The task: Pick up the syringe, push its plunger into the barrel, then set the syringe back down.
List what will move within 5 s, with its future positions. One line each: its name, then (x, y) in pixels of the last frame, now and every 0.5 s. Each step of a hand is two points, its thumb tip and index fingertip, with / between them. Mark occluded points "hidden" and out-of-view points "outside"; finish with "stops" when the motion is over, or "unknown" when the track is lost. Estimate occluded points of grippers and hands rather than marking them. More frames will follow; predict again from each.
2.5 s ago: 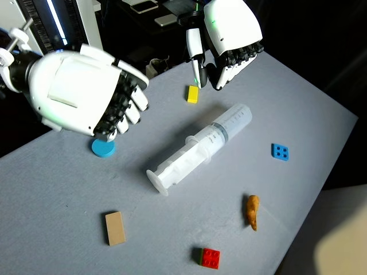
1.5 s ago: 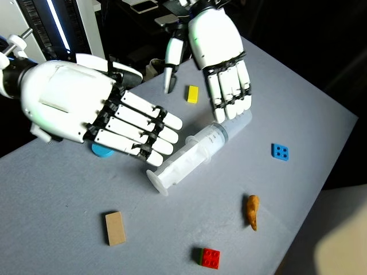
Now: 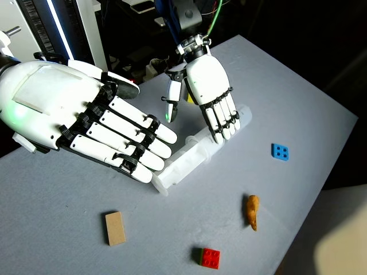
large translucent plastic syringe: (201, 147) (201, 147) (201, 147) (201, 147) (201, 147) (199, 145) (198, 144) (194, 140) (194, 137) (181, 135) (184, 131)
left robot hand: (138, 92)/(176, 139) (139, 89)/(177, 137) (139, 87)/(177, 135) (139, 85)/(177, 133) (140, 84)/(178, 132) (140, 83)/(178, 132) (140, 82)/(177, 132) (140, 82)/(177, 132) (140, 84)/(178, 131) (141, 81)/(178, 130) (142, 77)/(173, 145)
right robot hand: (169, 122)/(220, 143) (173, 125)/(222, 148) (178, 128)/(225, 152) (181, 132)/(227, 156) (182, 136)/(227, 159) (183, 136)/(226, 159) (185, 136)/(226, 159) (186, 132)/(217, 159) (183, 129)/(208, 150) (174, 121)/(197, 152) (178, 120)/(201, 151)

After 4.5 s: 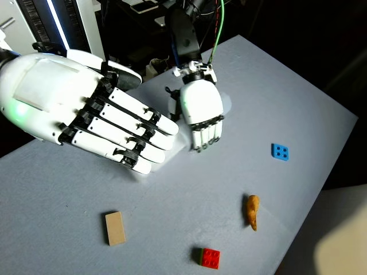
large translucent plastic syringe: (181, 135) (184, 131) (192, 129) (206, 129) (209, 128) (209, 128) (212, 128) (216, 127) (227, 122) (235, 117) (243, 111)
left robot hand: (141, 81)/(178, 130) (142, 77)/(173, 145) (134, 83)/(150, 177) (116, 105)/(127, 194) (132, 116)/(136, 183) (136, 116)/(143, 181) (150, 111)/(154, 177) (164, 107)/(166, 172) (181, 102)/(183, 166) (197, 90)/(199, 151) (212, 75)/(217, 134)
right robot hand: (174, 121)/(197, 152) (178, 120)/(201, 151) (185, 116)/(205, 152) (199, 115)/(220, 150) (201, 113)/(222, 150) (201, 113)/(222, 150) (204, 113)/(227, 148) (207, 113)/(231, 147) (212, 112)/(238, 145) (214, 111)/(241, 143) (216, 110)/(243, 140)

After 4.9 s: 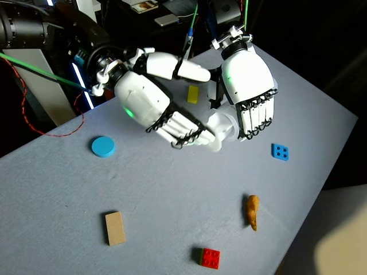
large translucent plastic syringe: (242, 112) (248, 108) (241, 111) (233, 114) (226, 114) (218, 115) (208, 121) (198, 130) (195, 137) (195, 142) (192, 144)
left robot hand: (210, 77)/(214, 136) (221, 68)/(228, 124) (210, 62)/(223, 122) (199, 57)/(219, 120) (187, 62)/(211, 129) (177, 85)/(202, 147) (170, 98)/(197, 152) (169, 101)/(196, 152) (166, 103)/(196, 154) (161, 103)/(195, 154) (159, 102)/(195, 152)
right robot hand: (216, 110)/(241, 141) (218, 109)/(247, 139) (210, 109)/(236, 141) (202, 109)/(226, 144) (197, 109)/(219, 145) (189, 112)/(211, 147) (178, 118)/(200, 153) (169, 127)/(191, 161) (166, 134)/(189, 168) (168, 140)/(190, 176) (164, 143)/(191, 182)

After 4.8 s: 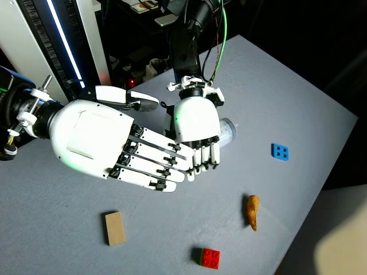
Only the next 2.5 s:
large translucent plastic syringe: (196, 144) (187, 144) (182, 143) stops
left robot hand: (159, 104)/(194, 154) (158, 100)/(195, 149) (159, 99)/(196, 146) (159, 98)/(196, 146) (159, 101)/(186, 143) (159, 108)/(169, 139)
right robot hand: (169, 143)/(191, 180) (156, 142)/(190, 183) (155, 137)/(199, 182) (168, 130)/(219, 171) (179, 125)/(224, 149) (189, 117)/(219, 125)

